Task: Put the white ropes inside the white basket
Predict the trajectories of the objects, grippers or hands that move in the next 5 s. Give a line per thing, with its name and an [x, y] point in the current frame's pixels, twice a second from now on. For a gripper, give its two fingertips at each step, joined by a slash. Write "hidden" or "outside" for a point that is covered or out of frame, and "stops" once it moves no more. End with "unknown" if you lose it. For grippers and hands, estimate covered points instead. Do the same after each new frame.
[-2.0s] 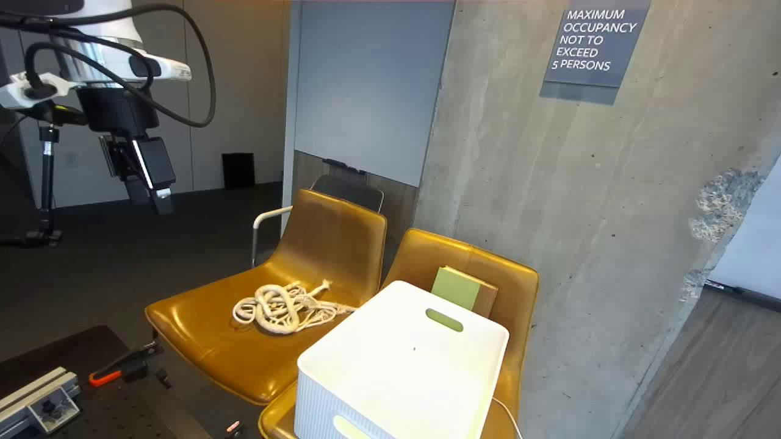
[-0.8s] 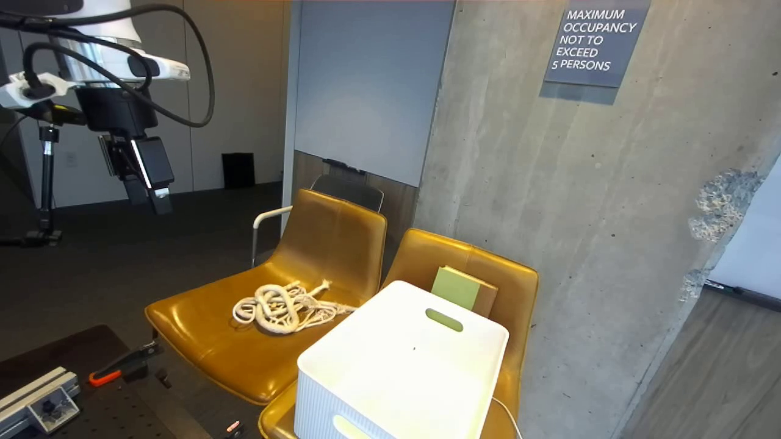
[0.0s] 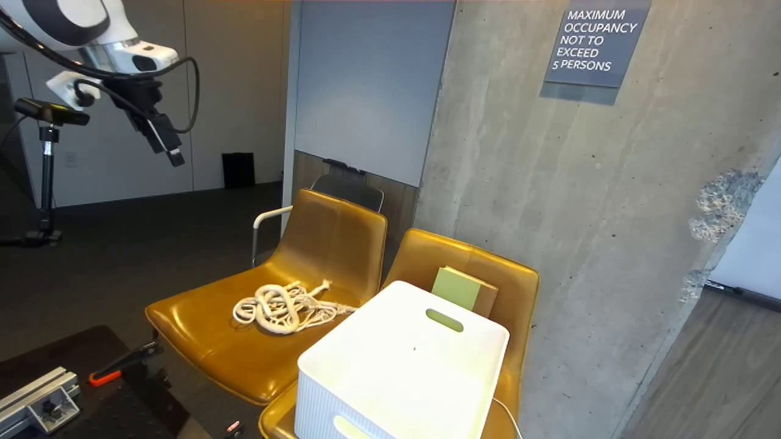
bundle of white ropes: [283, 307] [283, 307] [283, 307] [283, 308] [283, 308] [286, 310] [297, 298] [319, 255] [371, 197] [432, 162] [453, 218]
gripper: [181, 162]/[164, 151] [257, 199]/[238, 192] [277, 260]/[259, 253] [283, 300]/[268, 290] [284, 319]/[271, 308] [284, 322]/[276, 315] [288, 300]/[287, 299] [325, 242]/[325, 242] [374, 182]/[374, 182] [444, 127]/[444, 127] [454, 203]/[454, 203]

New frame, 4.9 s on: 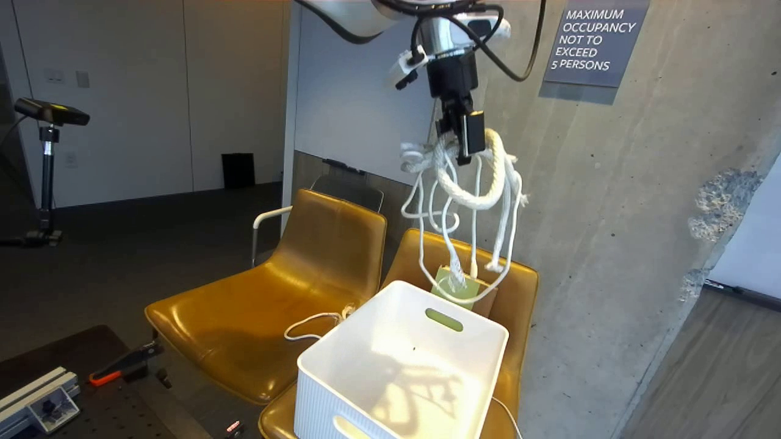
bundle of white ropes: [465, 195] [423, 285] [421, 400] stops
gripper: [467, 173]/[467, 173] [433, 258]/[431, 257] [471, 225]/[456, 219] [380, 192]/[366, 182] [310, 228]/[297, 214] [283, 272]/[270, 259] [305, 310]/[291, 299] [313, 332]/[301, 322] [316, 334]/[312, 330] [315, 329]/[315, 329] [316, 292]/[316, 292]

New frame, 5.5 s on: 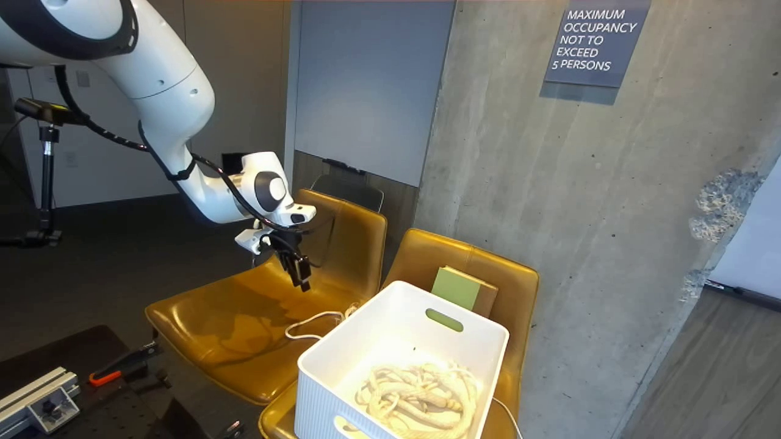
short thin white rope: [318, 324] [318, 324] [318, 324] [318, 323] [318, 323] [319, 315] [320, 284] [371, 220] [447, 234] [425, 317] [408, 374]
gripper: [308, 288]/[300, 283] [305, 318]/[290, 310] [303, 334]/[288, 326] [296, 331]/[290, 327] [294, 330]/[294, 330] [297, 311]/[296, 311] [318, 241]/[317, 241] [380, 170]/[379, 170] [446, 172]/[446, 172] [431, 282]/[430, 282] [427, 295]/[418, 288]

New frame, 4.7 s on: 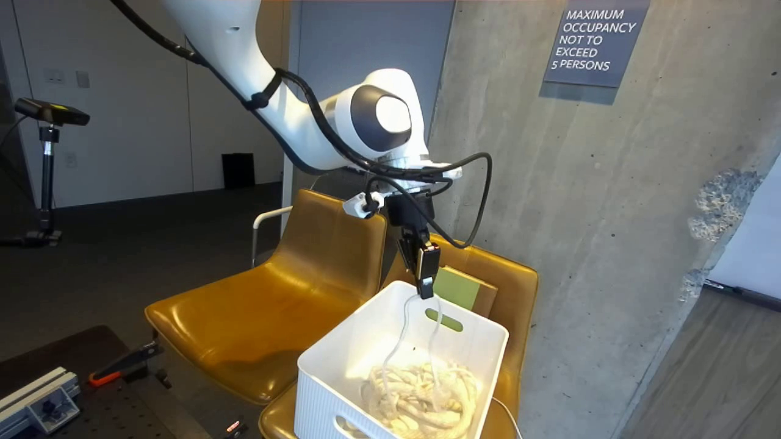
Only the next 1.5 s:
short thin white rope: [417, 345] [404, 389] [405, 393] [408, 394]
gripper: [429, 296]/[427, 295] [416, 287]/[405, 276] [344, 245]/[335, 225] [280, 193]/[274, 176]

